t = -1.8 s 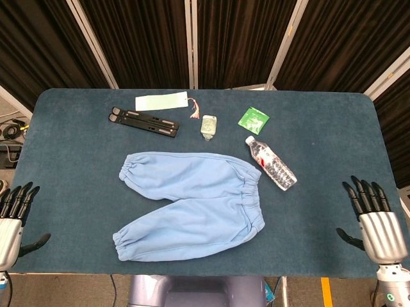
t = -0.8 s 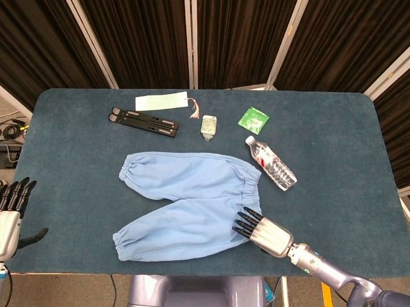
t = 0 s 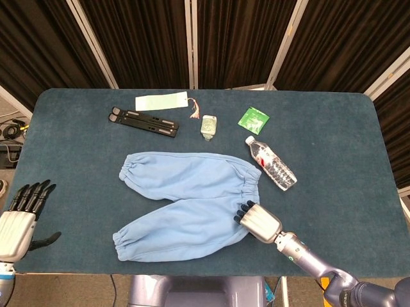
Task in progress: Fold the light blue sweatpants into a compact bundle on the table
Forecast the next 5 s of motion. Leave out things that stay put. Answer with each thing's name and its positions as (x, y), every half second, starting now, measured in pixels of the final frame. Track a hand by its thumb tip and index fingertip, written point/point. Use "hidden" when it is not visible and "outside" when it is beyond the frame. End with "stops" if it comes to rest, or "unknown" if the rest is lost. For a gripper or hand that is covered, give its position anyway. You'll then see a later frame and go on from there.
light blue sweatpants: (194, 204) (193, 204) (193, 204) (193, 204) (194, 204) (194, 206) (195, 217) (197, 215) (197, 207) (196, 197) (199, 194)
left robot hand: (60, 233)/(55, 185) (110, 254)/(125, 232) (118, 261)/(134, 245) (122, 259)/(137, 245) (127, 253)/(138, 242) (124, 254)/(131, 246) (119, 269)/(125, 262) (119, 256)/(126, 249) (122, 229)/(128, 222) (128, 194)/(134, 187) (131, 176)/(136, 168)
right robot hand: (247, 229)/(235, 219) (240, 224)/(231, 214) (239, 223)/(231, 213) (241, 223)/(233, 213) (244, 224)/(236, 215) (245, 232)/(237, 222) (251, 250)/(240, 242) (251, 249)/(242, 240) (250, 229)/(243, 220) (246, 198)/(242, 188) (246, 183)/(244, 173)

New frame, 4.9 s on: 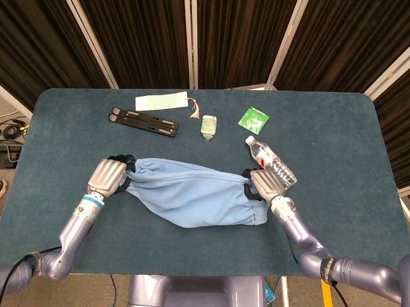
light blue sweatpants: (199, 194) (199, 191) (198, 190) (198, 190) (198, 190) (198, 190) (198, 190) (198, 190) (210, 197) (236, 216) (218, 210)
left robot hand: (130, 178)/(135, 171) (136, 168)/(140, 158) (134, 168)/(140, 141) (103, 164)/(107, 131) (72, 175)/(73, 141) (65, 188)/(64, 155) (68, 189)/(67, 155) (66, 189)/(65, 156) stops
right robot hand: (245, 185)/(243, 175) (247, 177)/(244, 168) (245, 190)/(241, 155) (257, 204)/(242, 165) (265, 223)/(236, 198) (254, 217)/(233, 205) (251, 216)/(231, 203) (243, 214)/(234, 208) (256, 224)/(247, 218) (283, 246)/(272, 241) (243, 228)/(233, 222)

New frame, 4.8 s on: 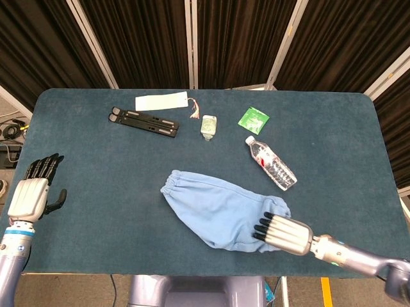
light blue sweatpants: (225, 214) (208, 204) (201, 201) (199, 199) (198, 199) stops
left robot hand: (65, 189)/(63, 156) (63, 189)/(61, 156) (60, 187)/(58, 154) (60, 188)/(58, 155) (62, 189)/(60, 156) (63, 189)/(61, 157) (62, 189)/(61, 156) (61, 189)/(60, 156) (61, 189)/(59, 156) (61, 192)/(59, 159) (61, 207)/(53, 165)
right robot hand: (264, 241)/(253, 235) (212, 209)/(202, 203) (187, 205)/(177, 200) (183, 203)/(157, 189) (198, 202)/(176, 185) (211, 205)/(199, 198) (192, 201)/(183, 197) (181, 199)/(174, 194) (178, 196)/(171, 191) (224, 185)/(212, 172) (287, 196)/(282, 163)

